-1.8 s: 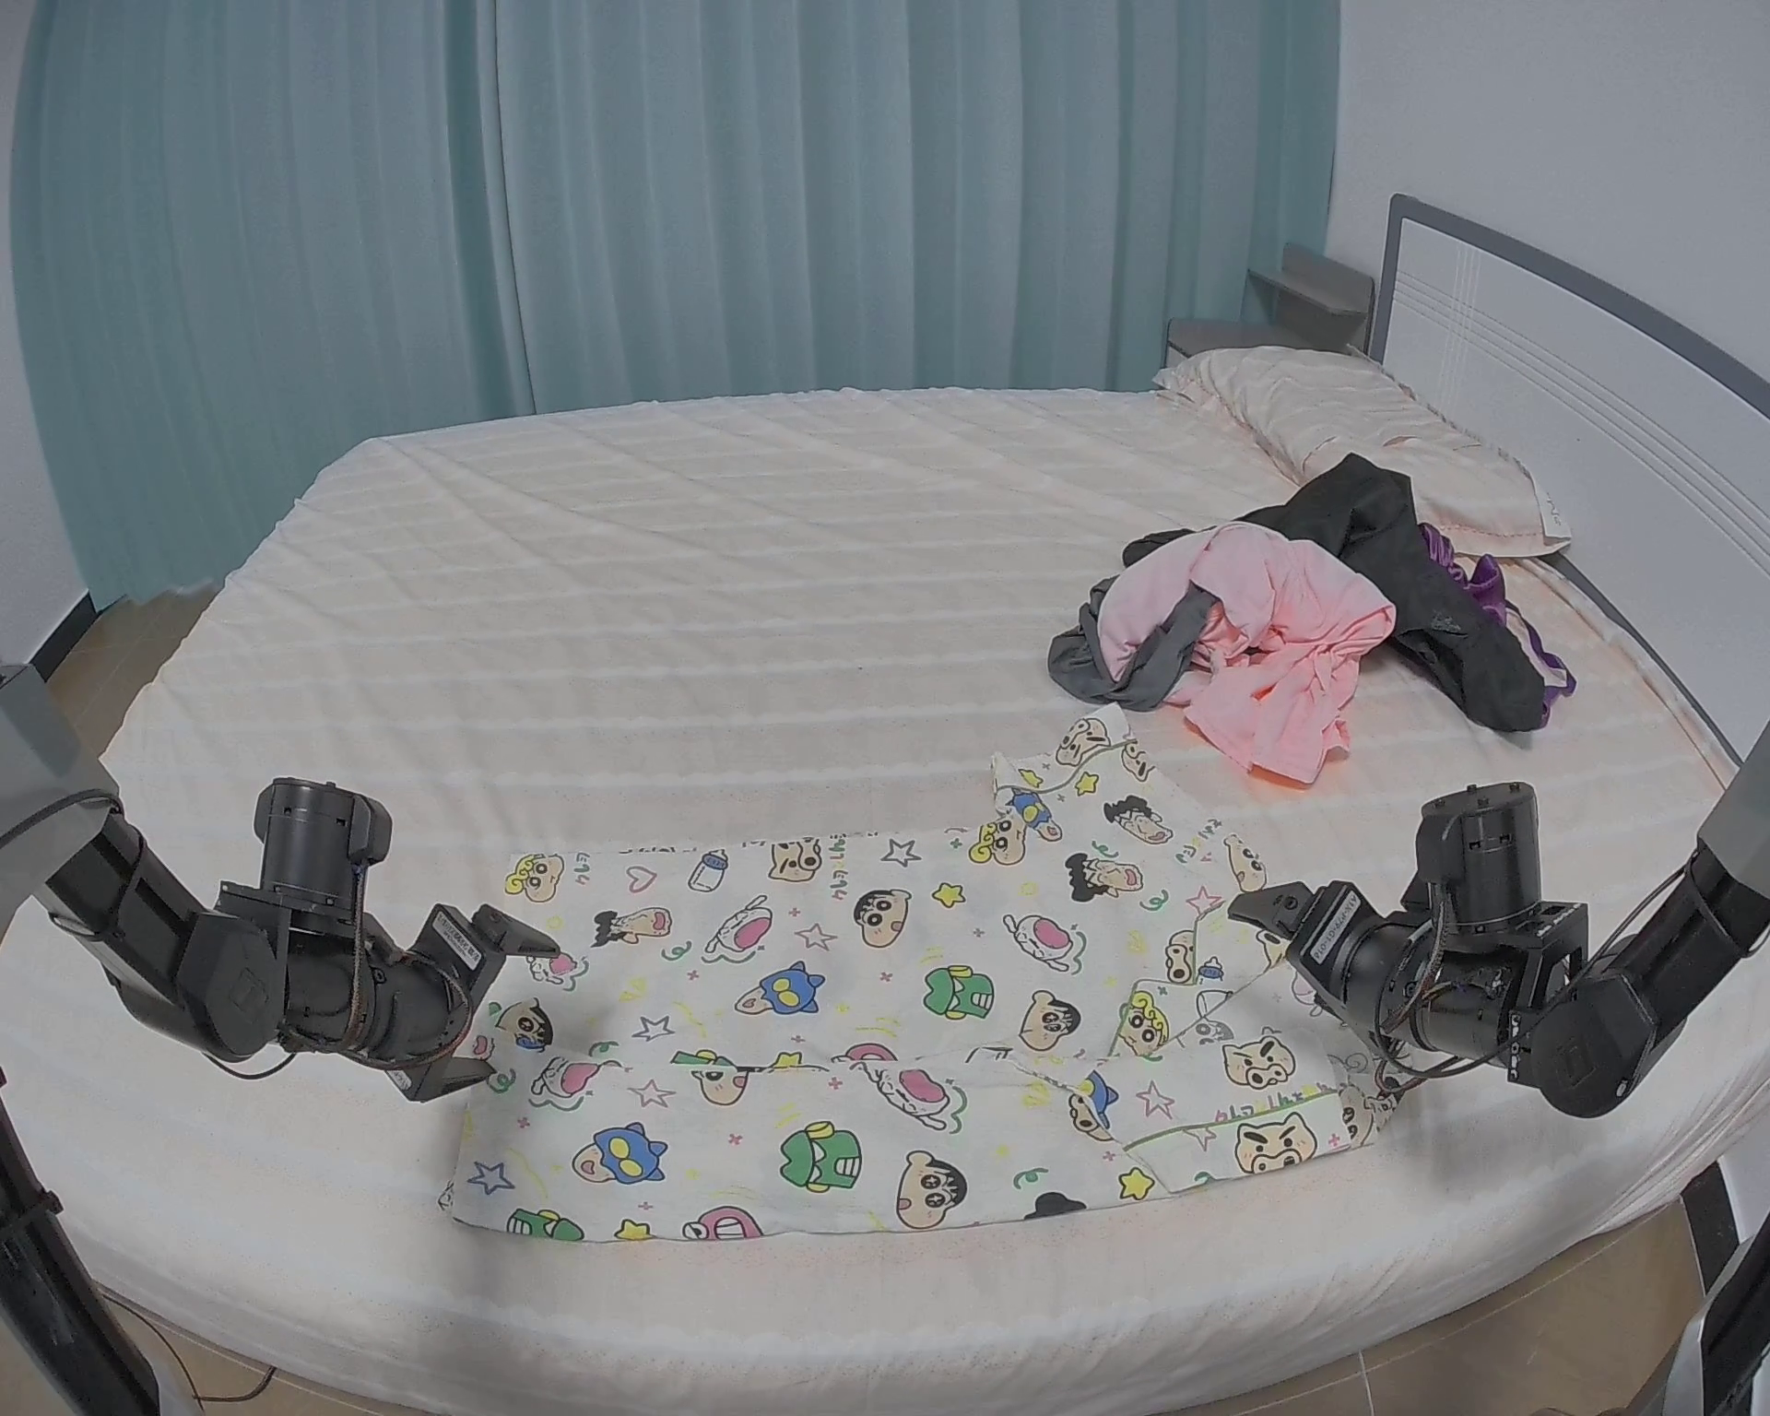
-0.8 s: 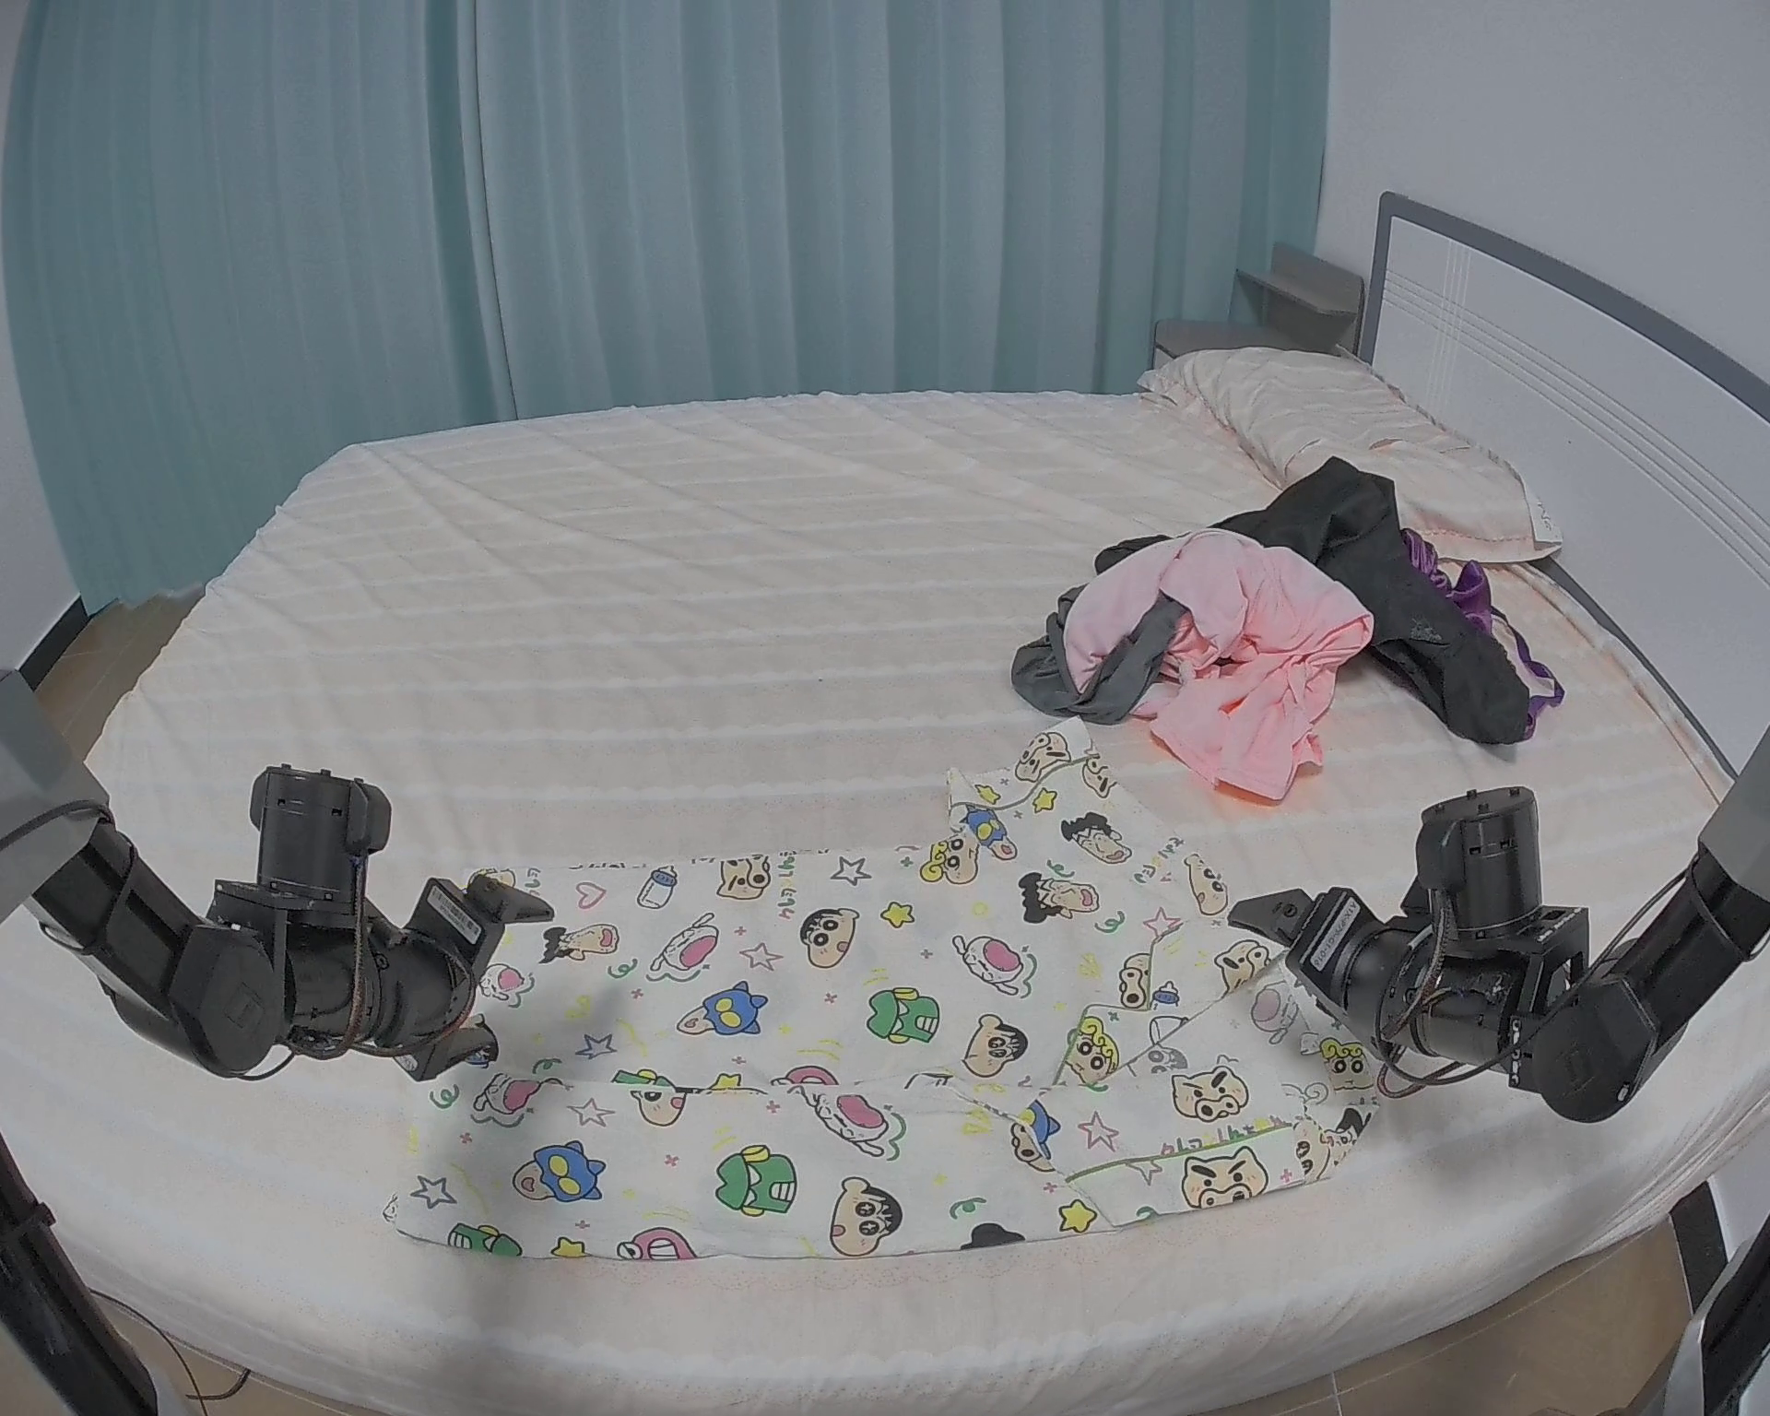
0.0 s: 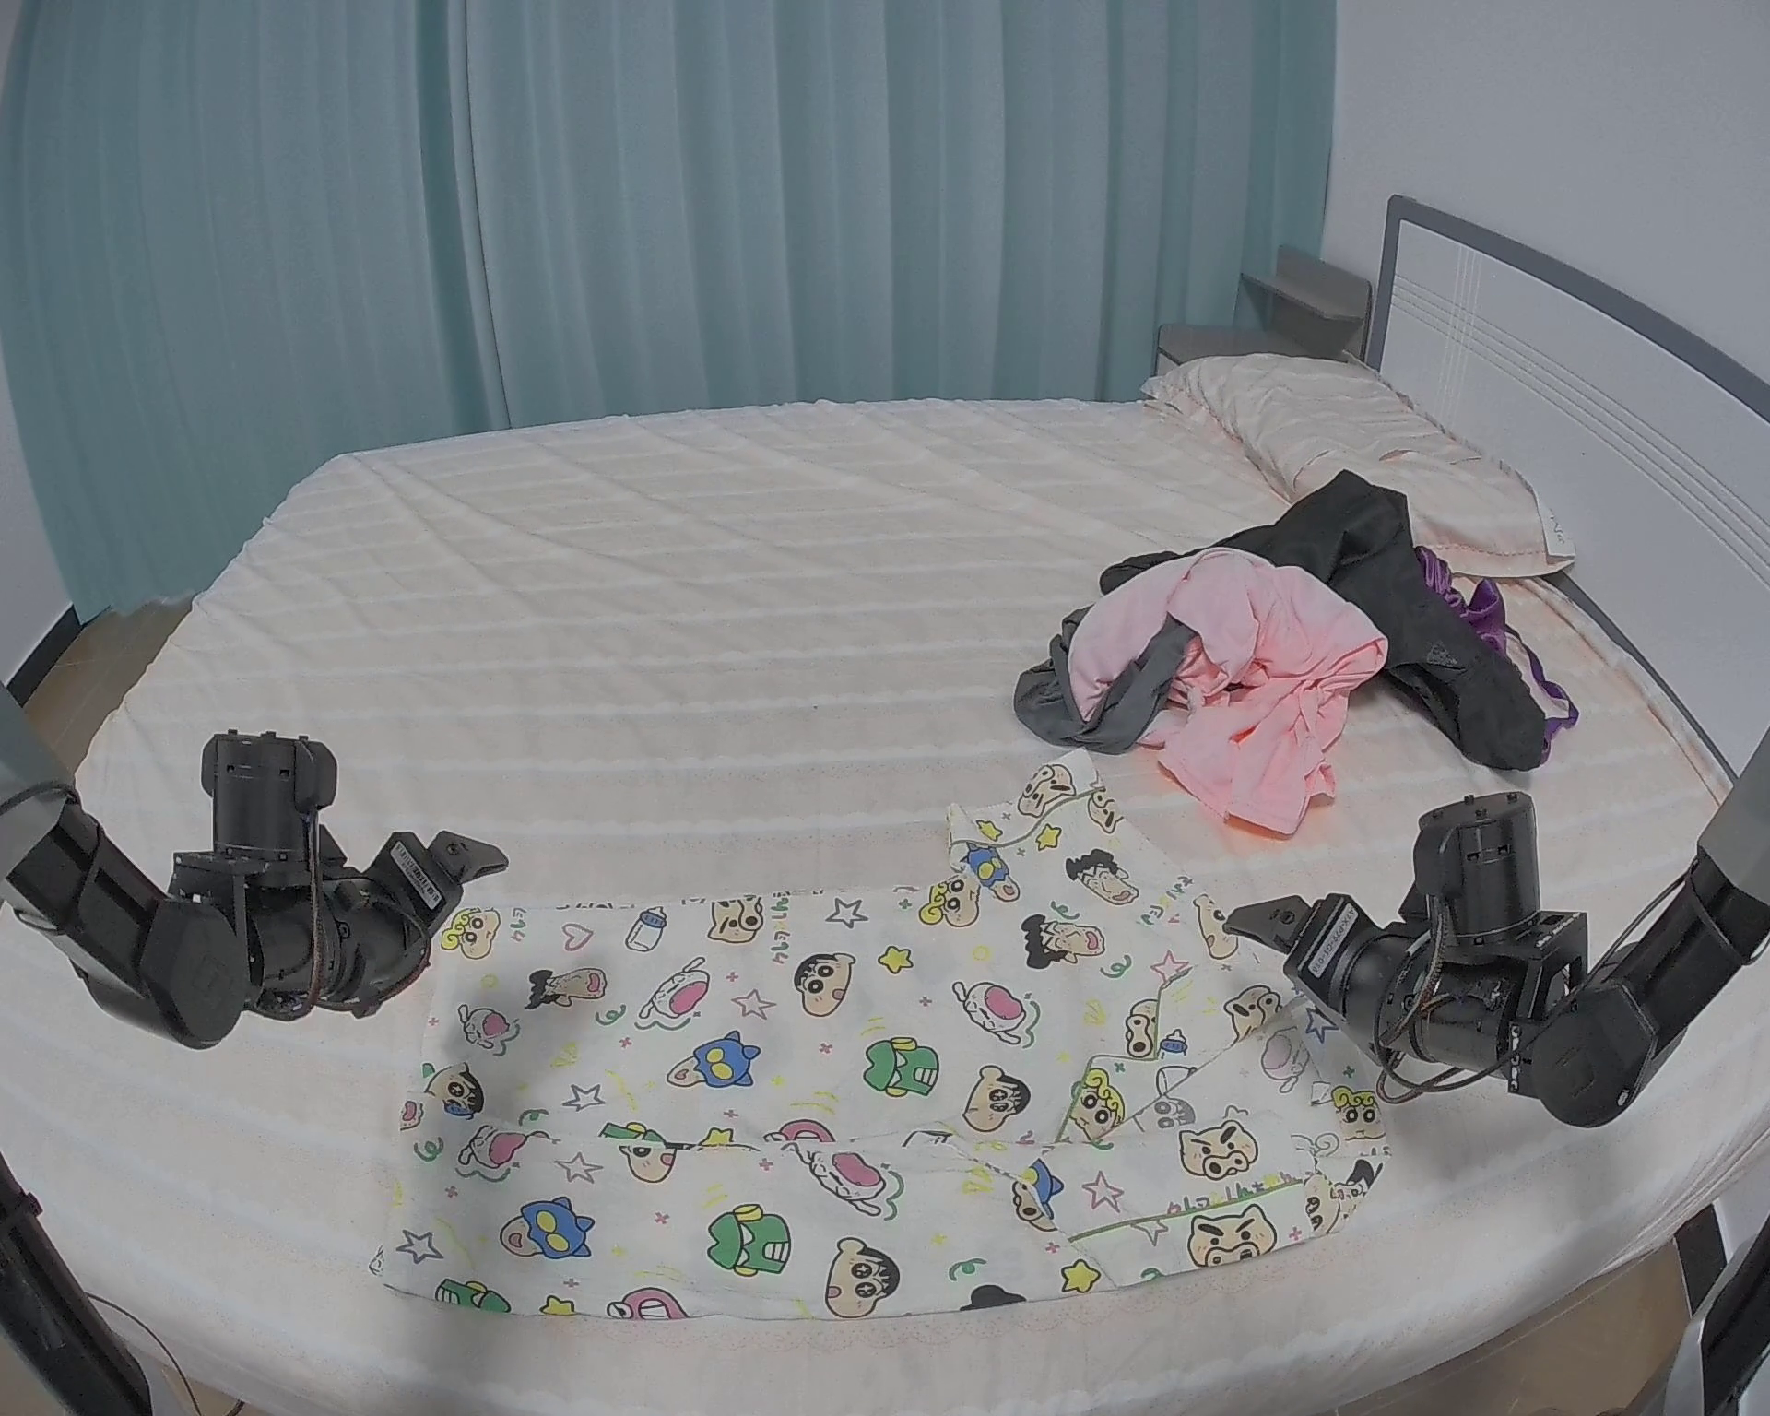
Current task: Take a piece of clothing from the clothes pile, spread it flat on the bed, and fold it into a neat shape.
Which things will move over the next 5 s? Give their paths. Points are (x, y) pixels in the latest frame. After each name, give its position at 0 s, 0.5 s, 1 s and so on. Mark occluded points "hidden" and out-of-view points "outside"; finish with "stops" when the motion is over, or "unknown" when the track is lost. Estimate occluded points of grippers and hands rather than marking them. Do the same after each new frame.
robot's left gripper: (445, 920) (457, 848) (477, 886) (477, 896) (466, 885) (447, 857) (442, 854) (445, 871) (443, 873) (432, 865) (418, 843)
robot's right gripper: (1300, 969) (1293, 987) (1287, 999) (1285, 1003) (1280, 996) (1247, 873) (1205, 810) (1163, 830) (1133, 844) (1165, 821) (1194, 793)

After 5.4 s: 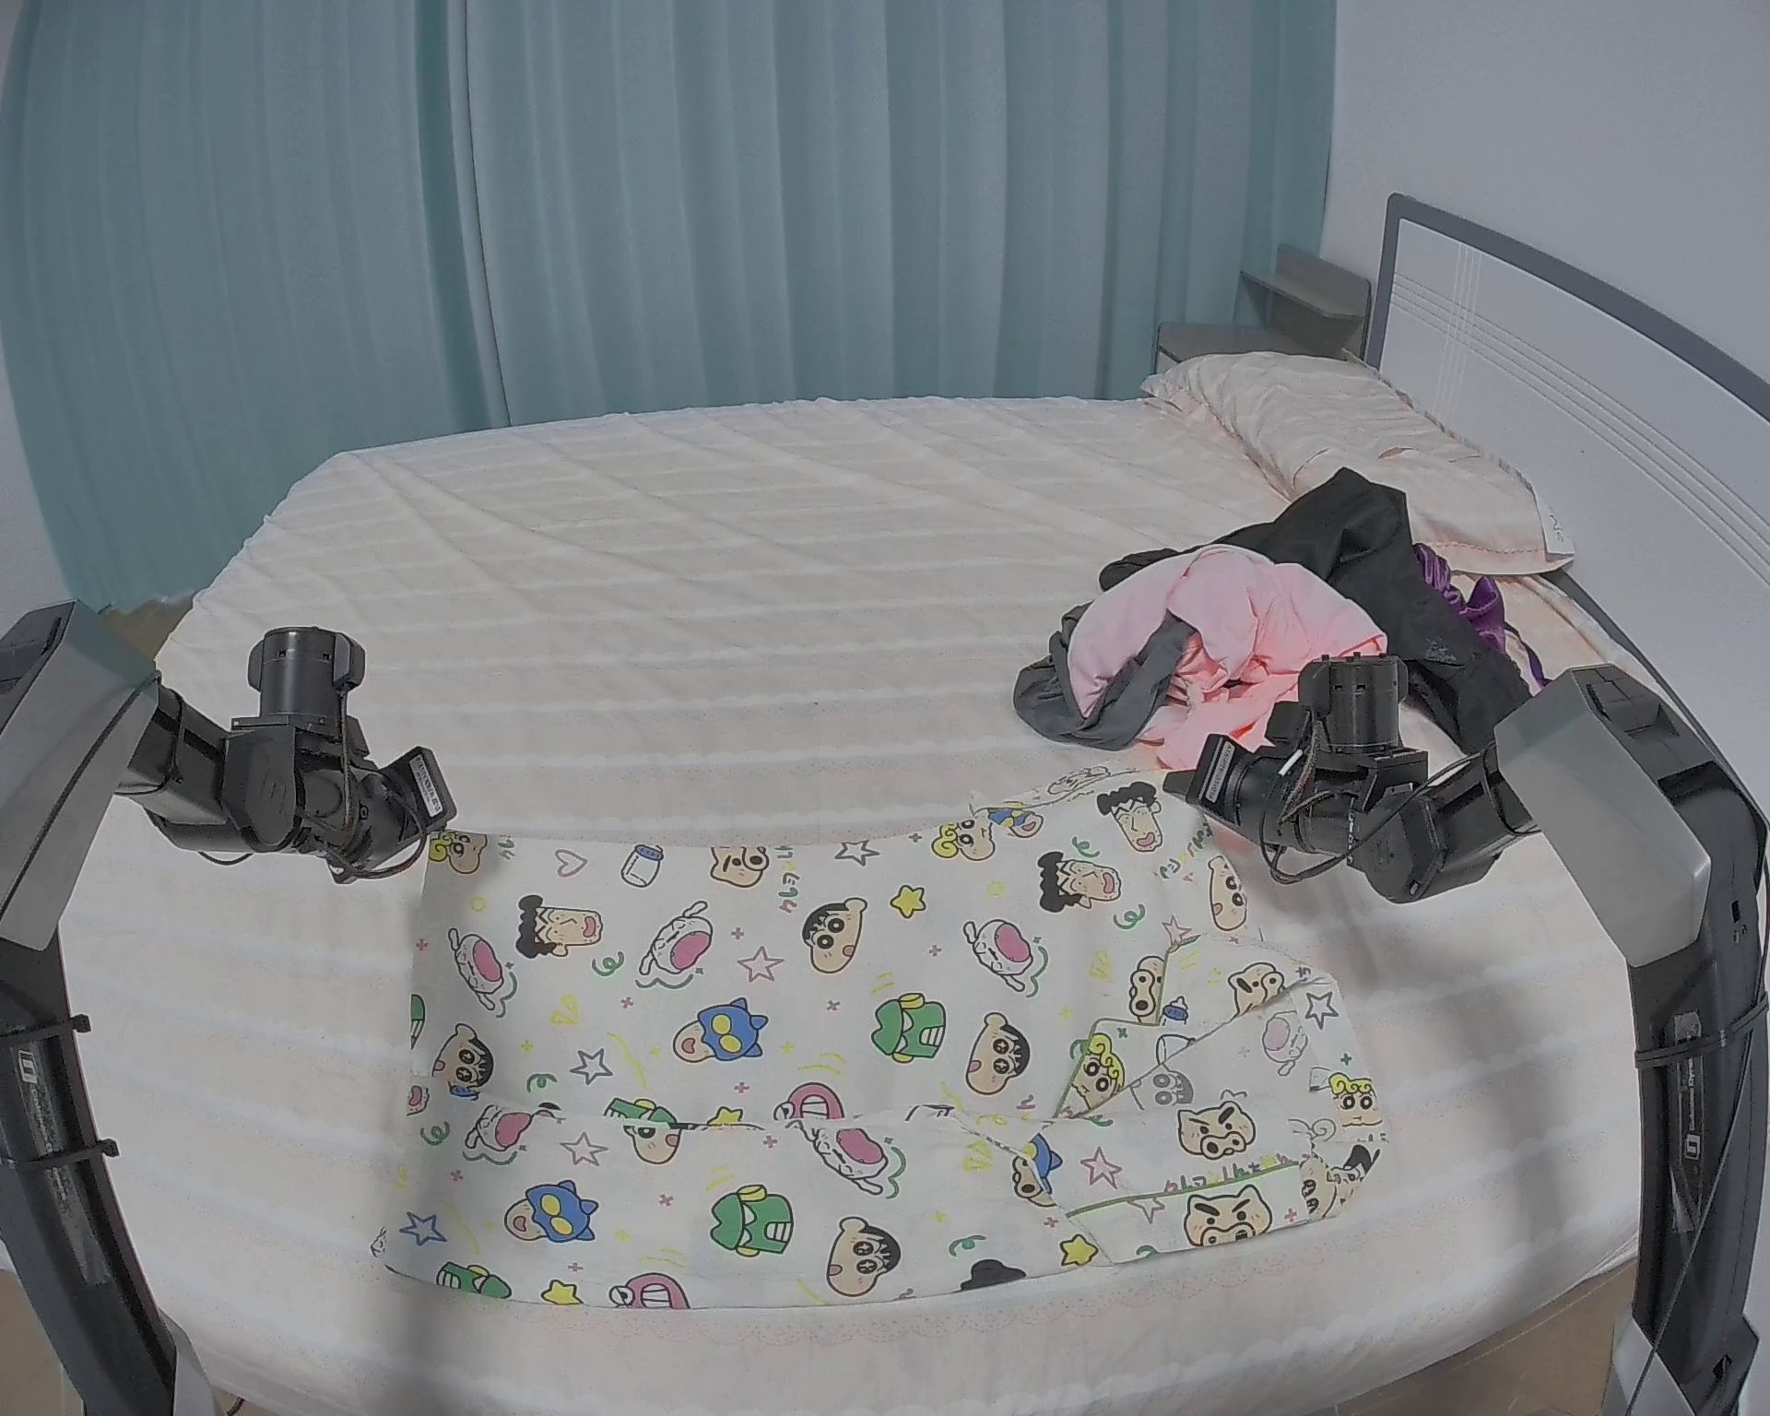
white cartoon-print shirt: (877, 1051) (878, 1048) (878, 1047) (877, 1047) (877, 1055) (877, 1074) (879, 1103) (883, 1121) stops
robot's left gripper: (422, 824) (436, 814) (431, 812) (409, 834) (399, 856) (384, 893) (379, 939) (392, 1015) (396, 1052) (399, 1078) (362, 1068)
robot's right gripper: (1199, 785) (1198, 778) (1216, 775) (1232, 783) (1237, 802) (1256, 832) (1278, 888) (1289, 980) (1296, 1016) (1298, 1054) (1304, 1050)

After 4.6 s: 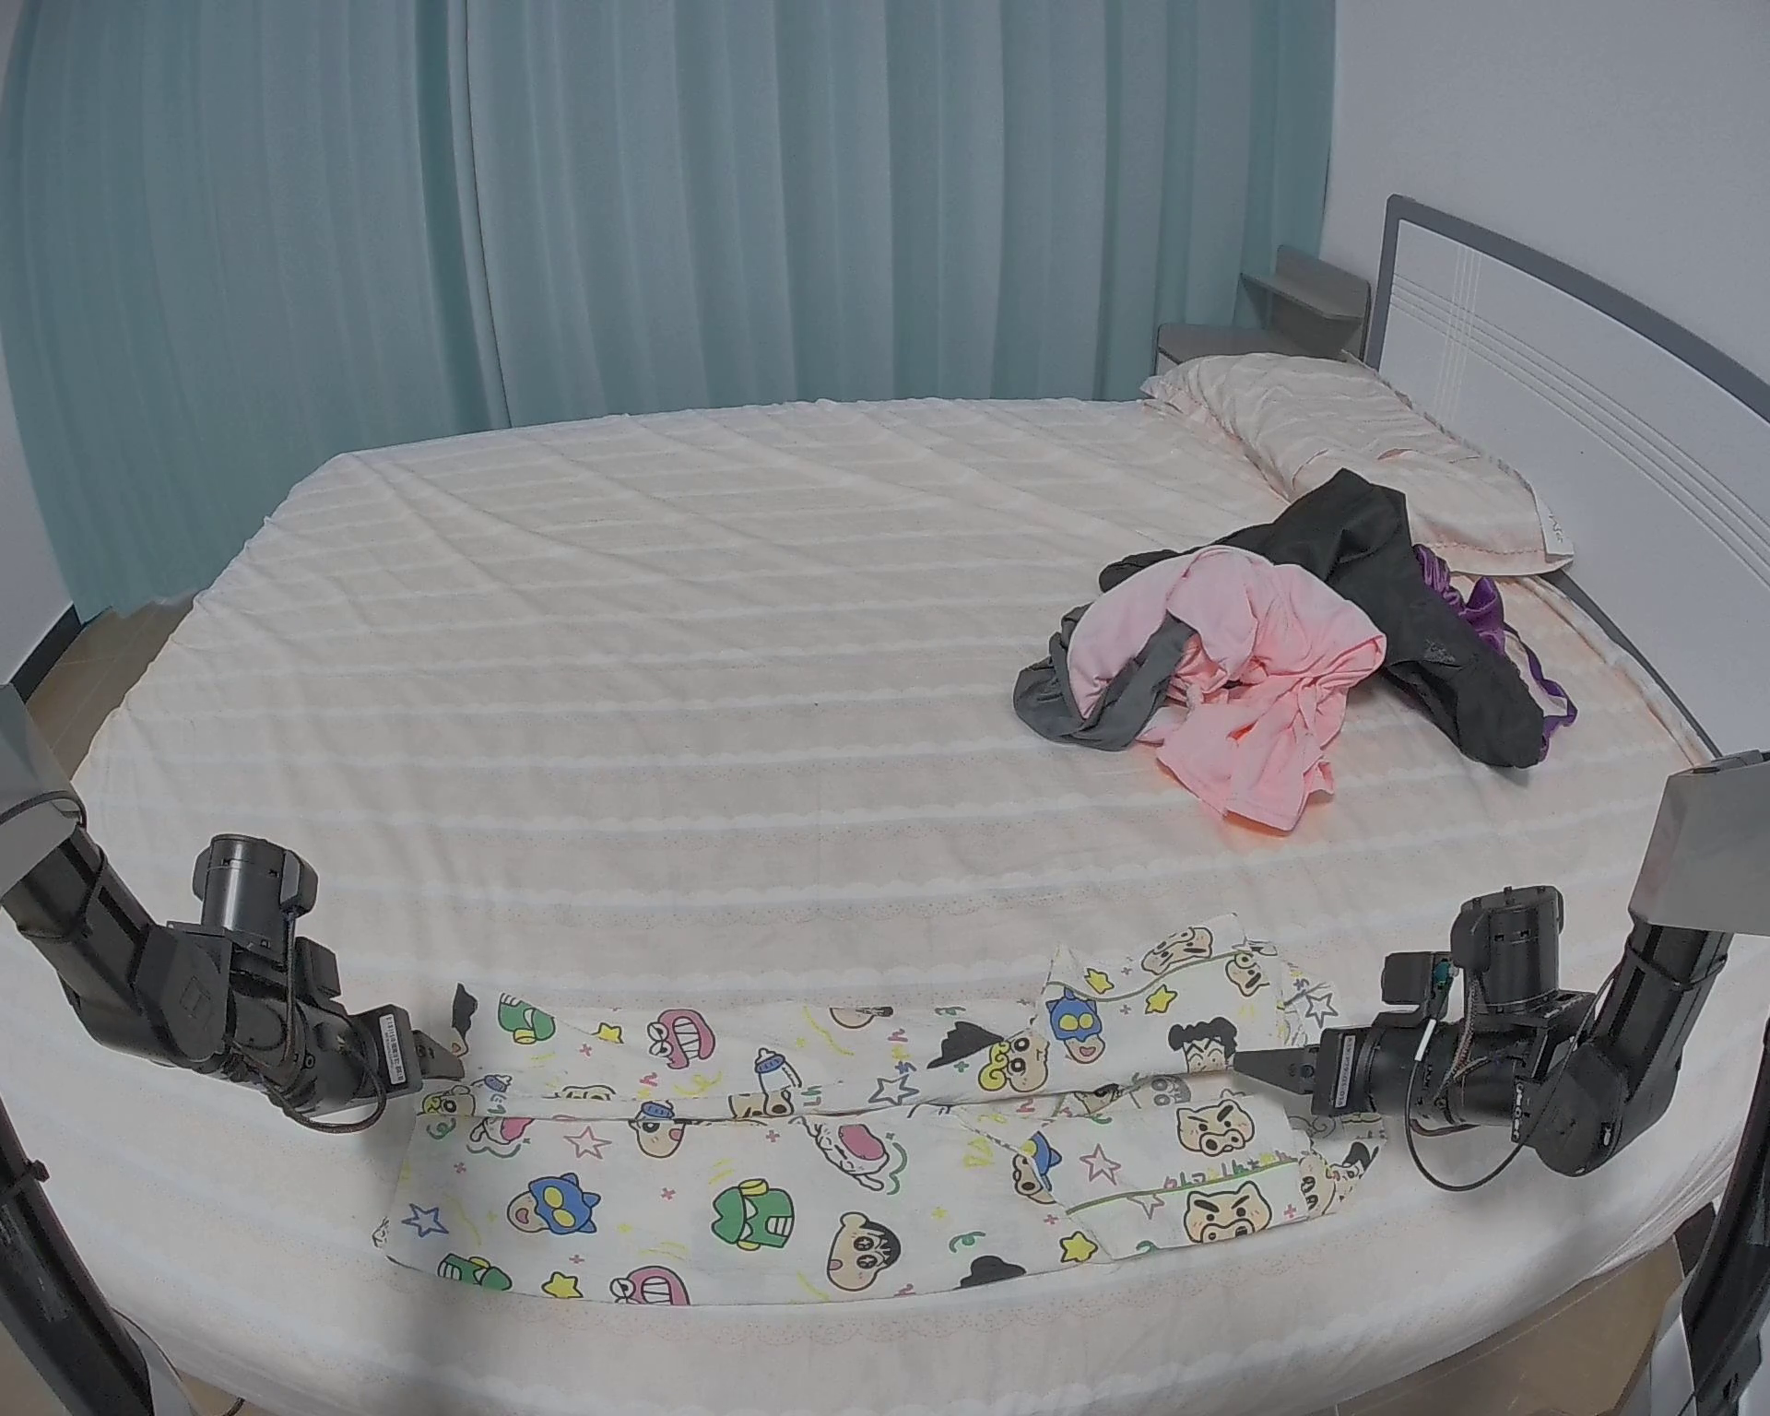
robot's left gripper: (398, 1079) (350, 1061) (332, 1057) (339, 1091) (348, 1084) (369, 1073) (370, 1074) (400, 980) (465, 1021) (475, 1055) (475, 1059)
robot's right gripper: (1300, 1056) (1295, 1050) (1254, 1034) (1274, 1058) (1317, 1018) (1177, 944) (1186, 993) (1210, 975) (1212, 1001) stops

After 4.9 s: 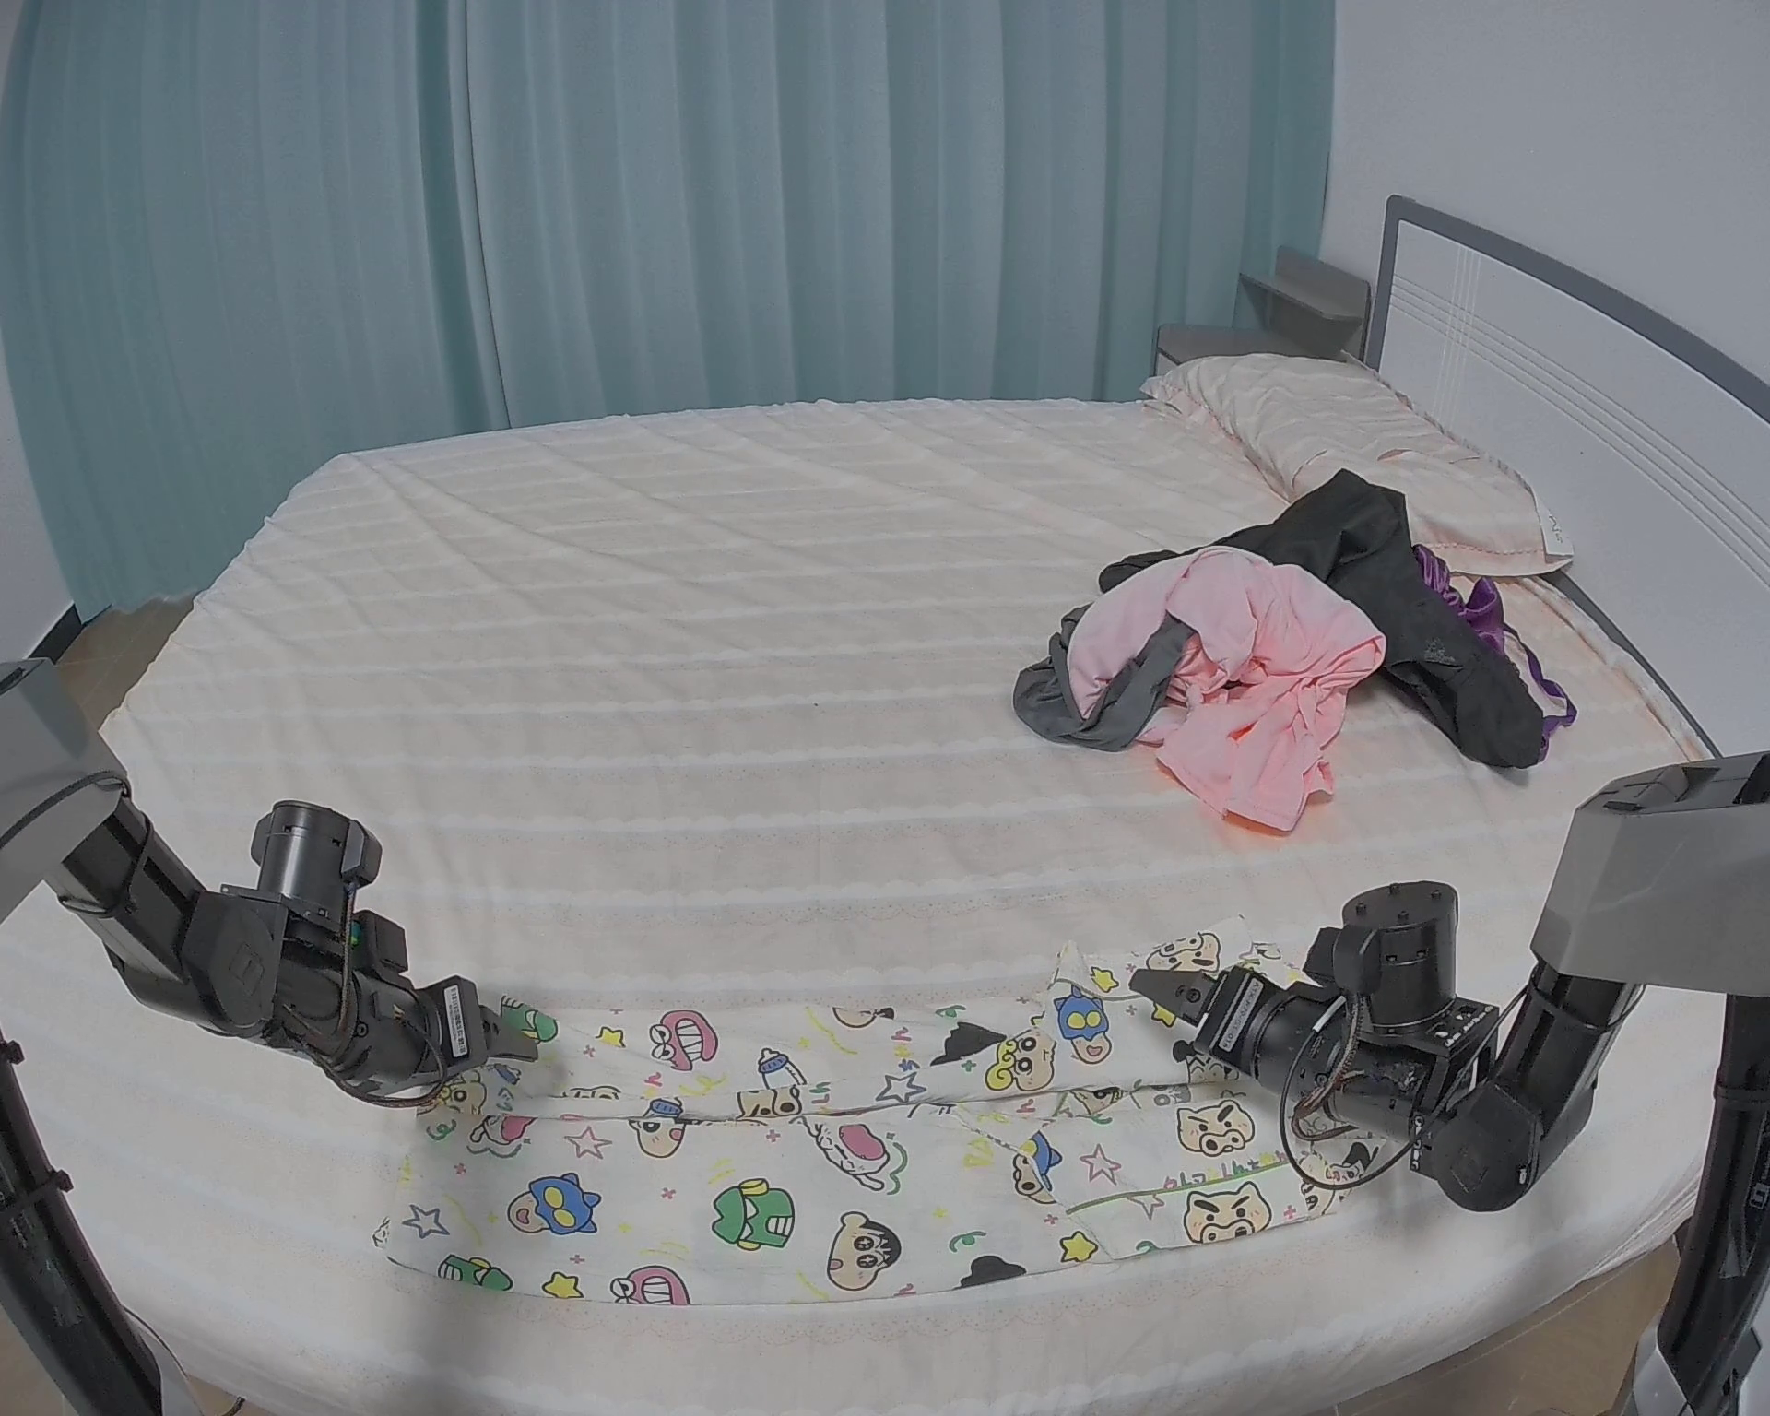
robot's left gripper: (476, 1060) (455, 1050) (443, 1022) (441, 1011) (441, 1001) (439, 956) (435, 905) (436, 1026) (425, 1107) (400, 1112) (381, 984)
robot's right gripper: (1208, 1013) (1208, 1014) (1216, 994) (1262, 1016) (1249, 1035) (1252, 1025) (1259, 1011) (1266, 1027) (1276, 1038) (1276, 1044) (1289, 1022)

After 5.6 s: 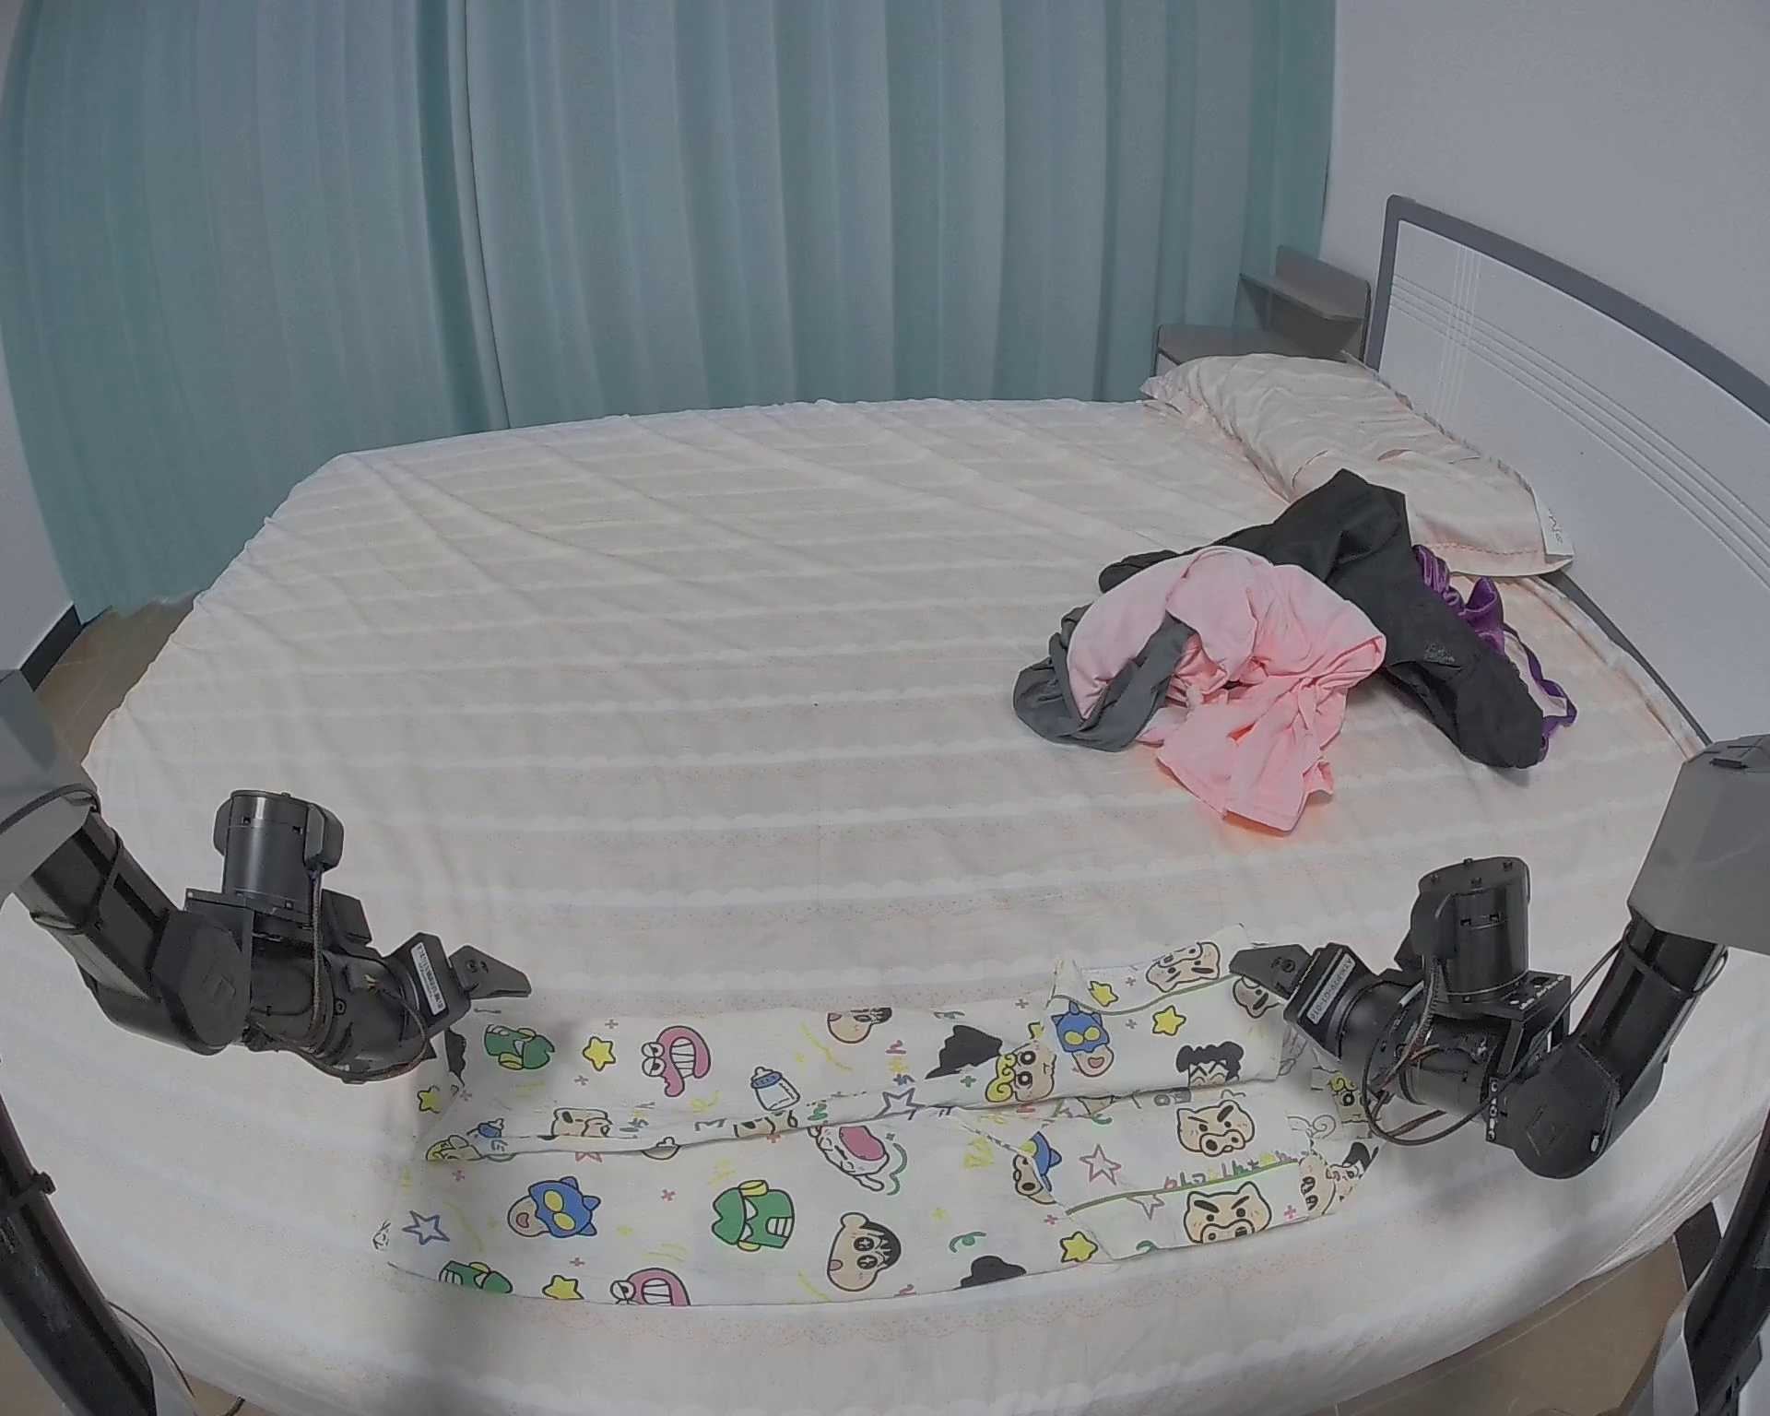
robot's left gripper: (455, 1018) (466, 1033) (449, 1033) (433, 1040) (433, 1041) (407, 1046) (463, 1000) (520, 1034) (506, 1090) (441, 1052) (401, 1110)
robot's right gripper: (1300, 1006) (1296, 1012) (1295, 1013) (1293, 1015) (1276, 1032) (1254, 1041) (1264, 1045) (1290, 1003) (1287, 983) (1250, 987) (1247, 1004)

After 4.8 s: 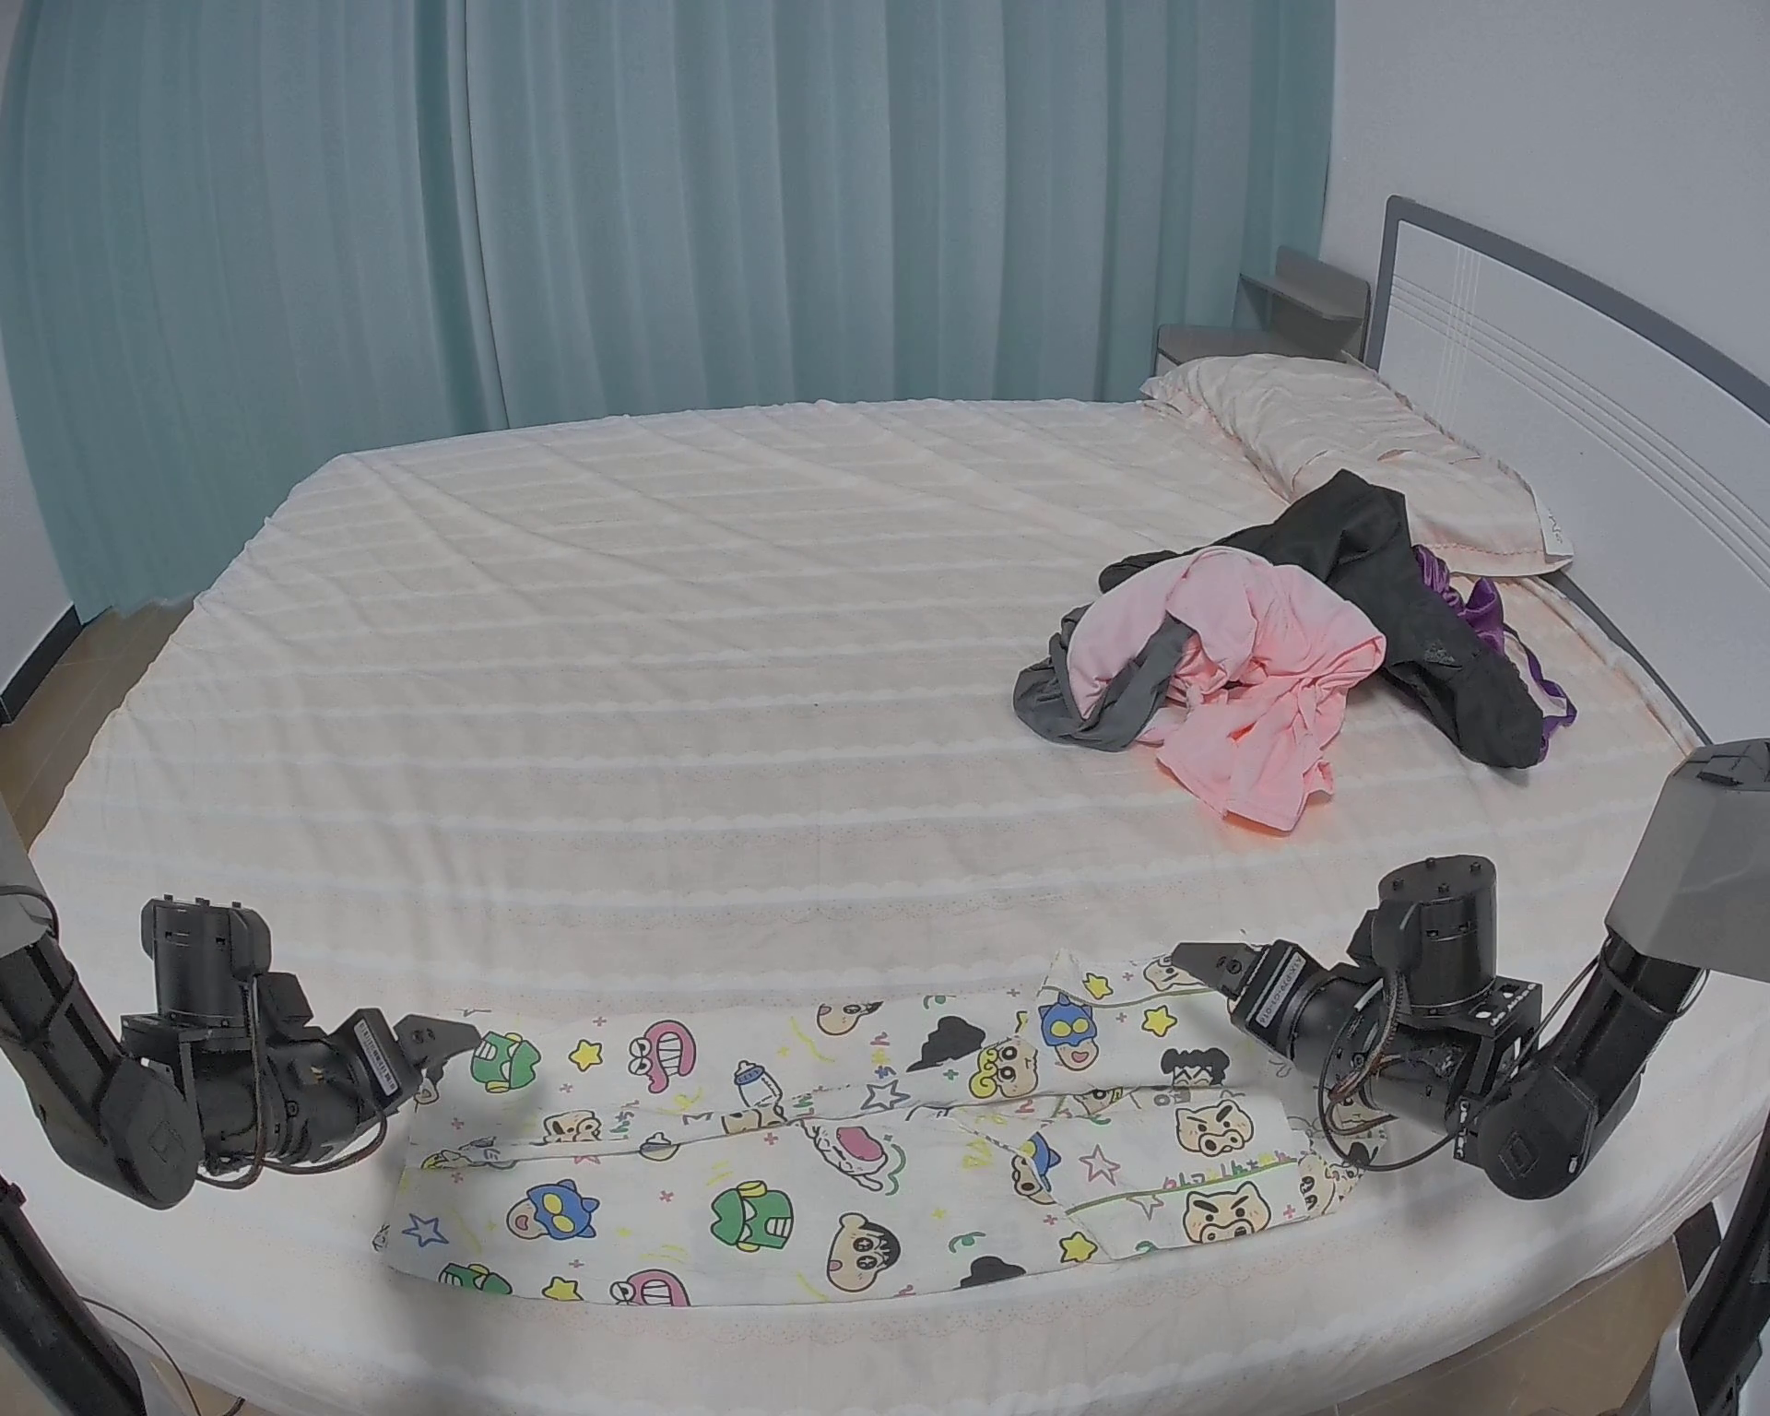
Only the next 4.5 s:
robot's left gripper: (412, 1075) (400, 1101) (414, 1104) (410, 1095) (407, 1087) (419, 1037) (534, 1115) (540, 1127) (499, 1111) (464, 1089)
robot's right gripper: (1247, 996) (1248, 1011) (1250, 1011) (1250, 1012) (1251, 1011) (1252, 1011) (1256, 1013) (1255, 1015) (1259, 994) (1200, 960)

